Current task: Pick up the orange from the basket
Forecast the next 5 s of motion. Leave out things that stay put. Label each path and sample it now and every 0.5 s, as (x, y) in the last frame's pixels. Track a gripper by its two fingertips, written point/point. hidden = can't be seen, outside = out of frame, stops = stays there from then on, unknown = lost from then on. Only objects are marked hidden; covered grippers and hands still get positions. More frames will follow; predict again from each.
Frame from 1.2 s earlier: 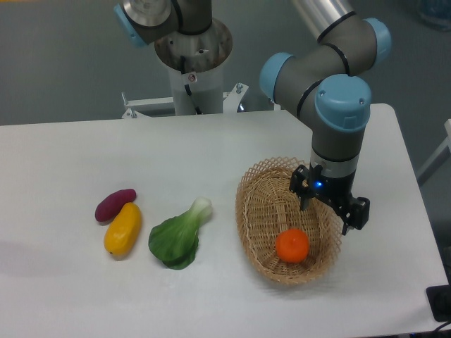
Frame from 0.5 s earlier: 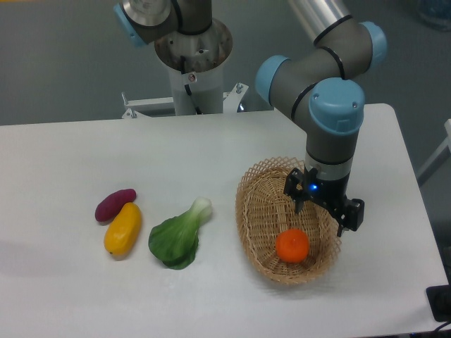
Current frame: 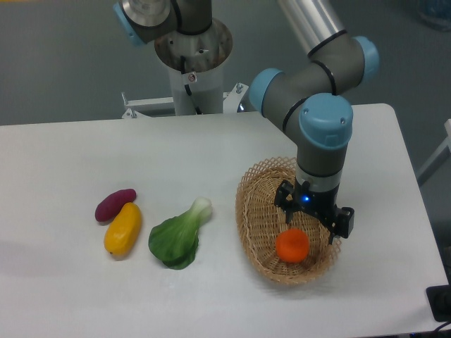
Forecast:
orange: (292, 246) (292, 246) (292, 246) (292, 246) (292, 246) (292, 246) (292, 246) (297, 244) (297, 233) (278, 209) (263, 201)
gripper: (331, 240)/(292, 220) (322, 247)/(284, 229) (314, 249)/(279, 230) (310, 248)/(276, 229) (308, 252)/(274, 233) (310, 255)/(276, 236) (306, 254)/(278, 238) (306, 253)/(283, 240) (323, 243)/(294, 229) (294, 212)/(266, 197) (275, 206)/(248, 189)

